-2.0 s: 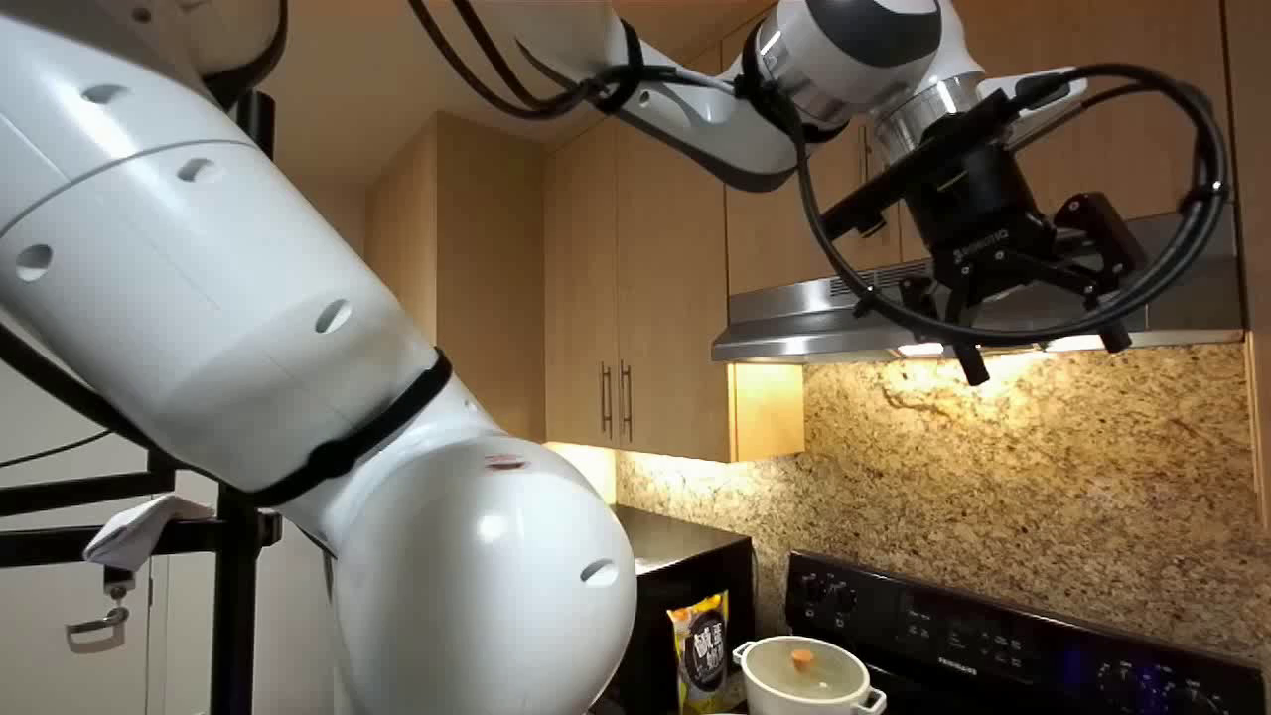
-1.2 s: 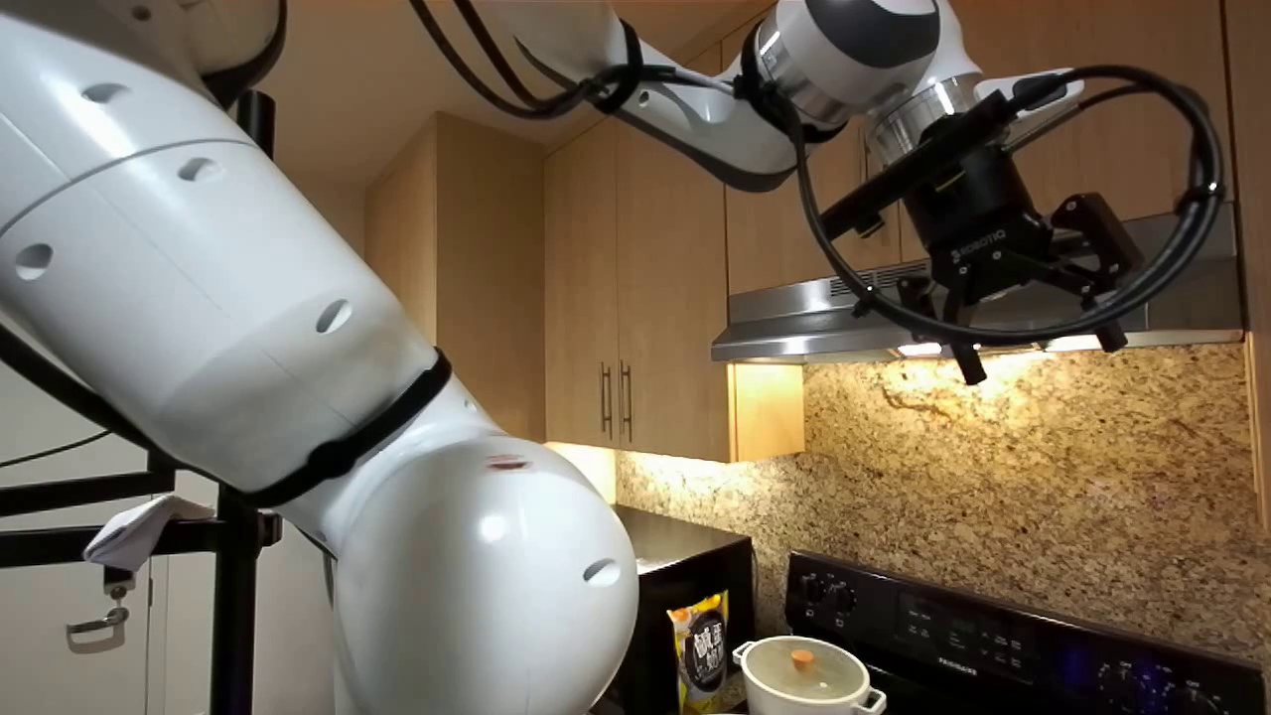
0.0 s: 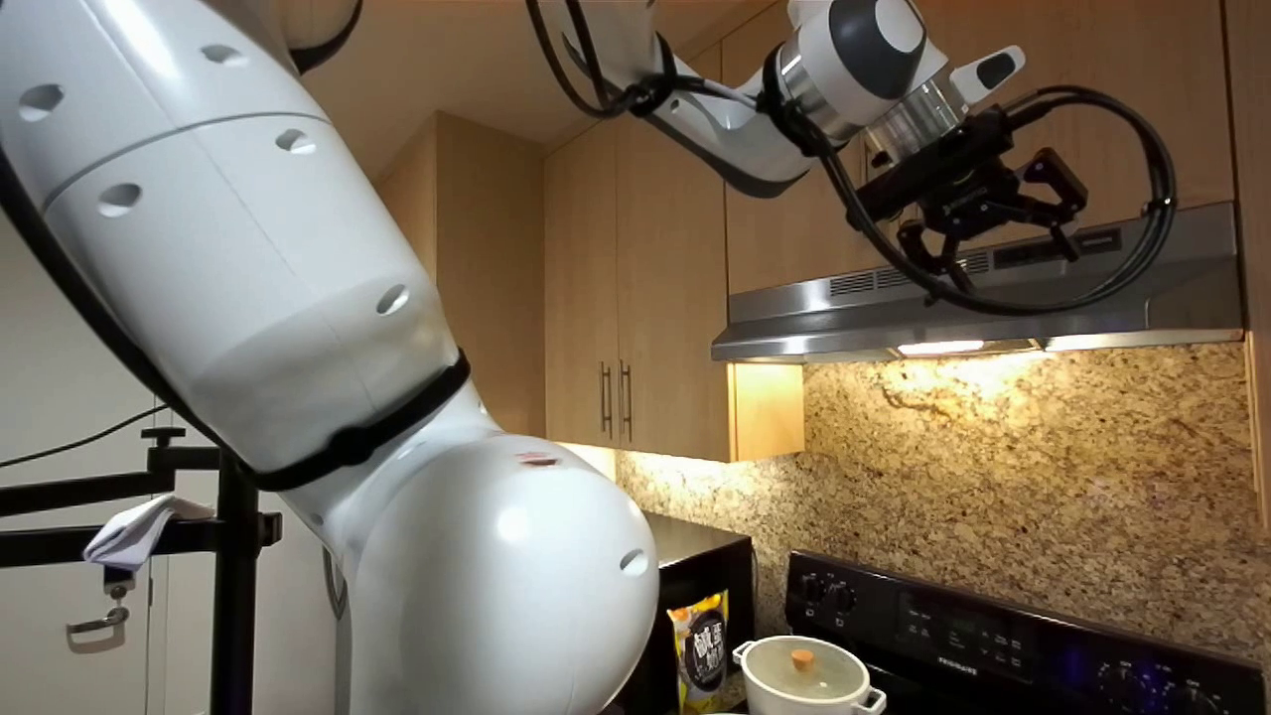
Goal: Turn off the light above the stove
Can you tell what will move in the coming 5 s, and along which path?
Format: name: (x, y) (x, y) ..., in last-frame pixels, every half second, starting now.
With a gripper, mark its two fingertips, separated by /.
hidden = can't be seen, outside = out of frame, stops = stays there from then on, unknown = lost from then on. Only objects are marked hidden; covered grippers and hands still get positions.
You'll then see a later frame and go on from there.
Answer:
gripper: (1071, 260)/(976, 295) (1071, 255)/(977, 291) (1062, 229)/(976, 262) (1066, 225)/(985, 251) (1082, 225)/(1002, 248) (1092, 260)/(1015, 280) (1110, 260)/(1033, 279) (1106, 261)/(1031, 281) (1093, 264)/(1020, 281) (1098, 263)/(1024, 280) (1141, 247)/(1059, 266)

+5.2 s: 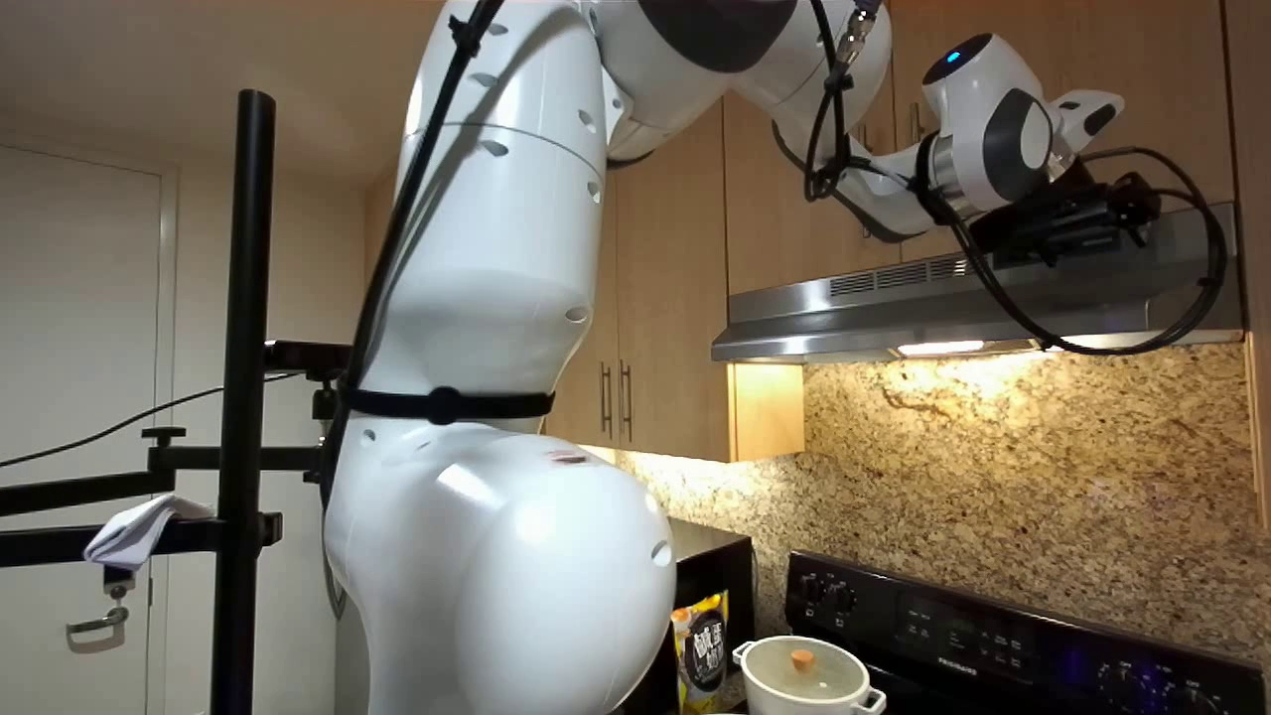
gripper: (1138, 243)/(1056, 262) (1123, 239)/(1042, 256) (1123, 240)/(1043, 254) (1132, 237)/(1051, 251) (1142, 243)/(1061, 257) (1142, 243)/(1061, 257) (1190, 222)/(1102, 239) (1200, 219)/(1110, 236) (1182, 223)/(1093, 240) (1172, 207)/(1082, 231) (1120, 224)/(1032, 249)

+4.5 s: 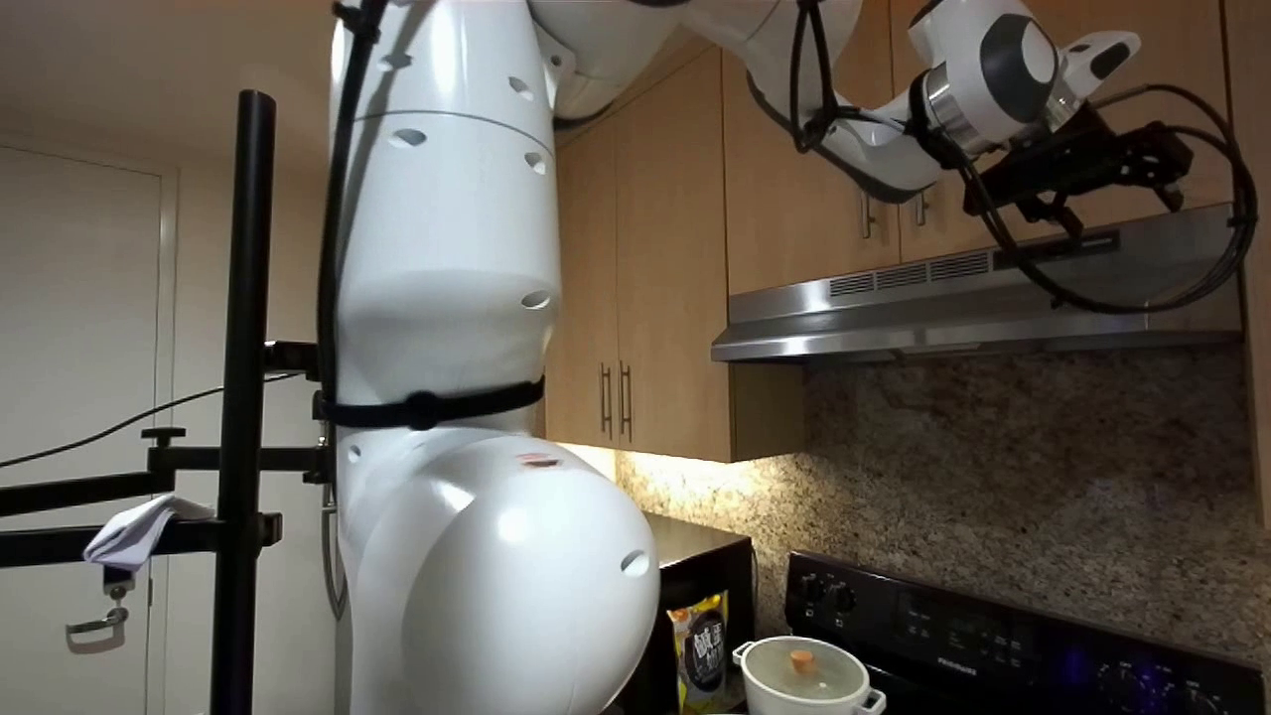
gripper: (1173, 206)/(1083, 231) (1116, 225)/(1028, 250) (1108, 226)/(1021, 250) (1125, 217)/(1031, 235) (1080, 322)/(994, 315) (1060, 443)/(977, 420) (1084, 513)/(992, 484) (1063, 654)/(966, 606) (1053, 701)/(938, 661) (1040, 650)/(935, 633) (1055, 623)/(950, 609)

